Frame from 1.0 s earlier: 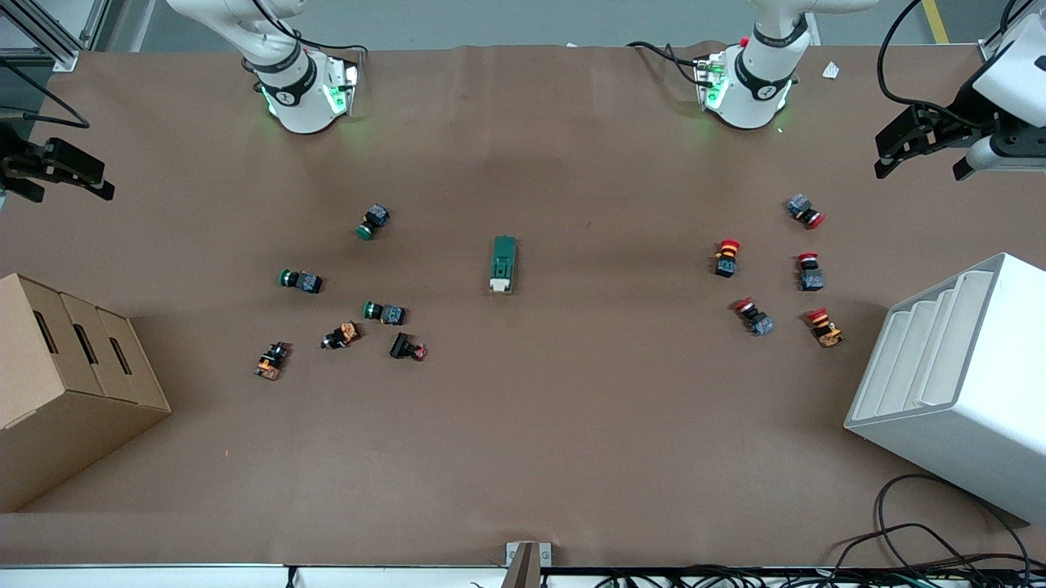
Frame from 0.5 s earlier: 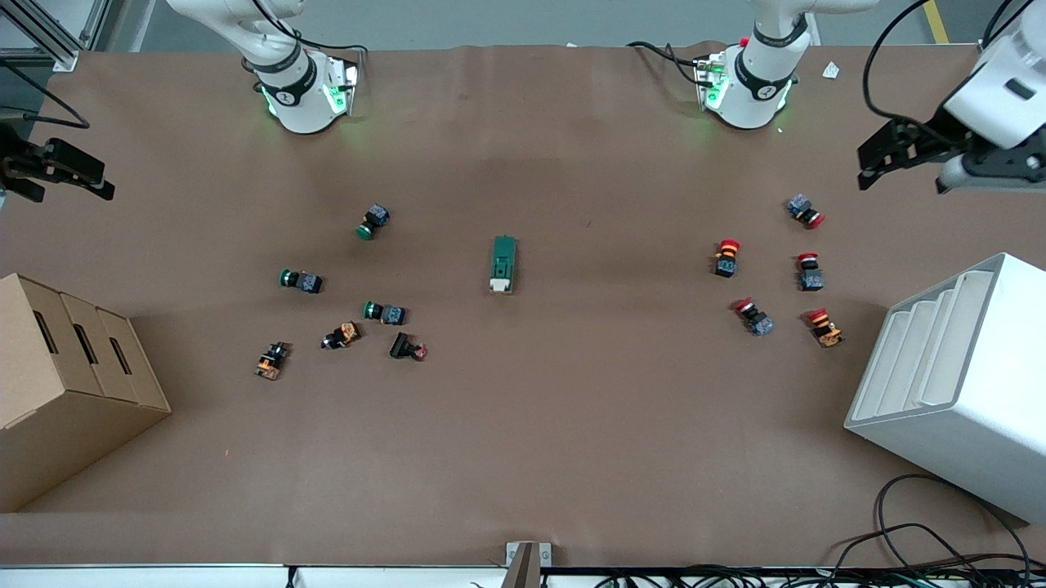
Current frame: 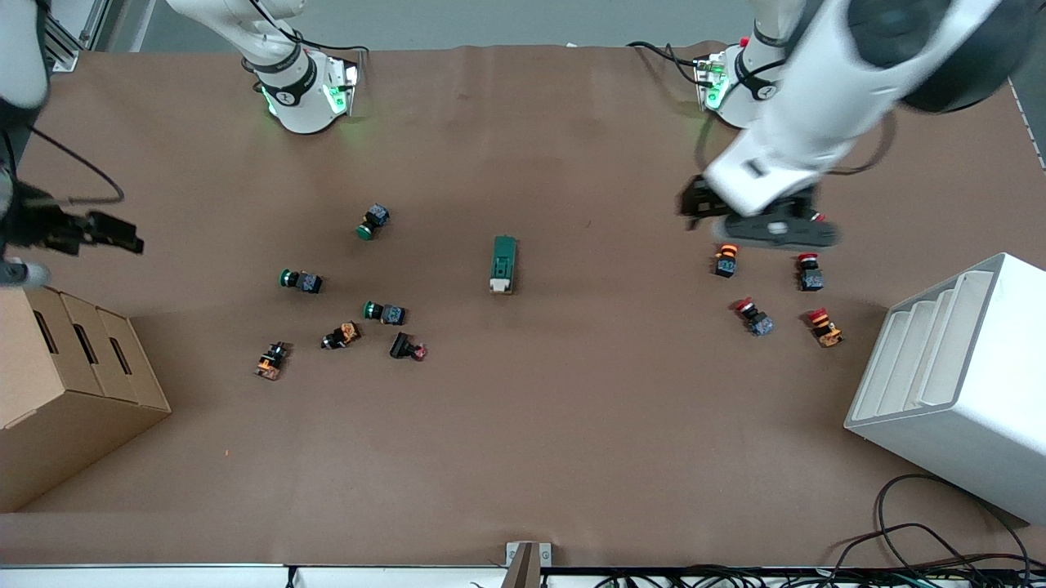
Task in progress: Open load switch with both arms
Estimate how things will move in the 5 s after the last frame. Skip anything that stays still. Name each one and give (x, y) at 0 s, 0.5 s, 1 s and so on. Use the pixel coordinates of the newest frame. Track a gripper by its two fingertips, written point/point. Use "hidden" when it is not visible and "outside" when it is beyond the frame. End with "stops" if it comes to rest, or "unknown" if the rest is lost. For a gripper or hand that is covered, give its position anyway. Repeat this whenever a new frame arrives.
robot's left gripper: (693, 225)/(758, 231) (564, 237)/(616, 231) (516, 235)/(562, 224) (500, 238)/(541, 227) (489, 242)/(529, 239) (487, 246)/(527, 247) stops
robot's right gripper: (73, 256)/(134, 253) (169, 293)/(220, 309) (246, 311)/(285, 342) (377, 287)/(397, 330) (467, 280)/(474, 323) (489, 255)/(496, 296) (489, 240)/(498, 282) (493, 228)/(504, 269) (489, 214)/(502, 254) (489, 205)/(502, 243) (467, 223)/(485, 262)

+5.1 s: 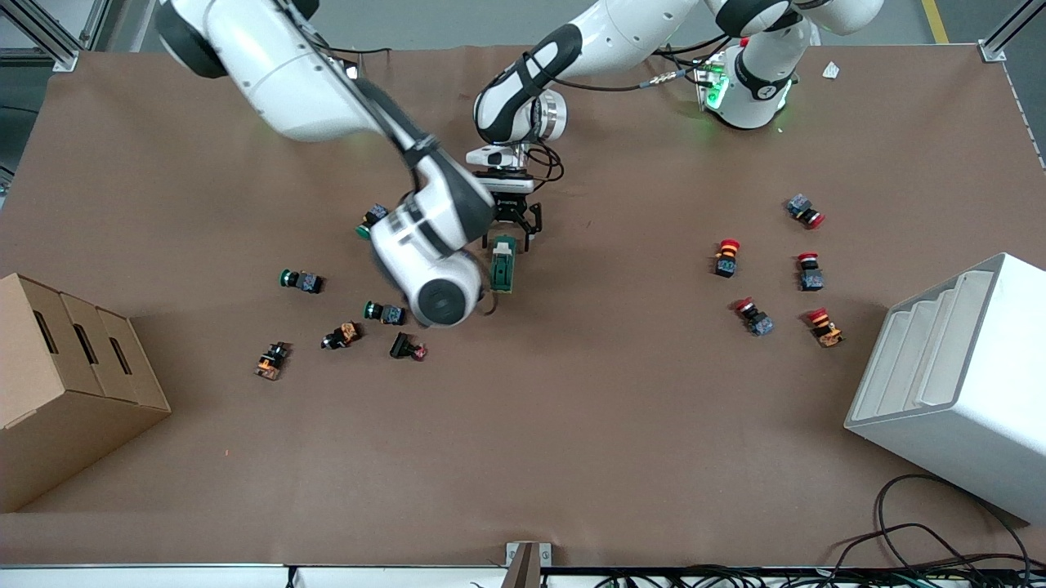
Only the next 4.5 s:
robot's left gripper: (487, 250)/(527, 253) (484, 252)/(524, 253) (471, 239)/(515, 232) (511, 258)/(556, 236) (651, 285)/(708, 256) (821, 268)/(890, 249) (893, 196)/(970, 195) (877, 174)/(951, 173) (870, 177)/(941, 178) (868, 181)/(939, 182)
robot's right gripper: (447, 239)/(469, 277) (323, 321)/(361, 352) (195, 353)/(245, 368) (114, 340)/(172, 351) (64, 301)/(127, 312) (32, 264)/(99, 274) (19, 257)/(89, 264) (13, 247)/(84, 254) (16, 243)/(88, 250) (20, 209)/(90, 215)

